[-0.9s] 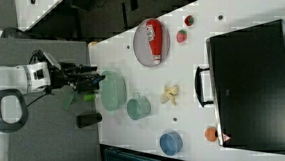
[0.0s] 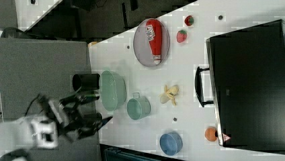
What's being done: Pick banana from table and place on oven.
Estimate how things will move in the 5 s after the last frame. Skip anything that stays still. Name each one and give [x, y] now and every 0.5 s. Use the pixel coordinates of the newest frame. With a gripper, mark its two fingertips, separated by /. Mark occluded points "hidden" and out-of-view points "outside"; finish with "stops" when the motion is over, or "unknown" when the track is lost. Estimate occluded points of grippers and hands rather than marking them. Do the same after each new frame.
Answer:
peeled plush banana: [170, 95] [170, 95] [170, 95] [170, 95] [171, 96] [166, 91] [140, 91] [111, 88] [147, 94] [199, 101] [238, 107]
black robot gripper: [99, 97]/[113, 117] [119, 95]/[132, 113] [140, 93]/[151, 108] [160, 91]/[170, 104] [167, 92]/[175, 100] [163, 87]/[170, 92] [137, 86]/[145, 91] [106, 81]/[117, 89] [138, 82]/[150, 94] [185, 85]/[199, 101] [212, 80]/[226, 99]

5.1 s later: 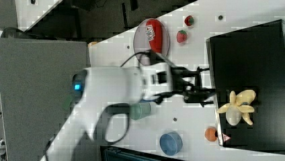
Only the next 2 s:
black robot gripper: [203, 73]/[216, 91] [128, 74]/[142, 90] [118, 83]/[131, 102] [109, 93]/[119, 114] [104, 98]/[113, 121]

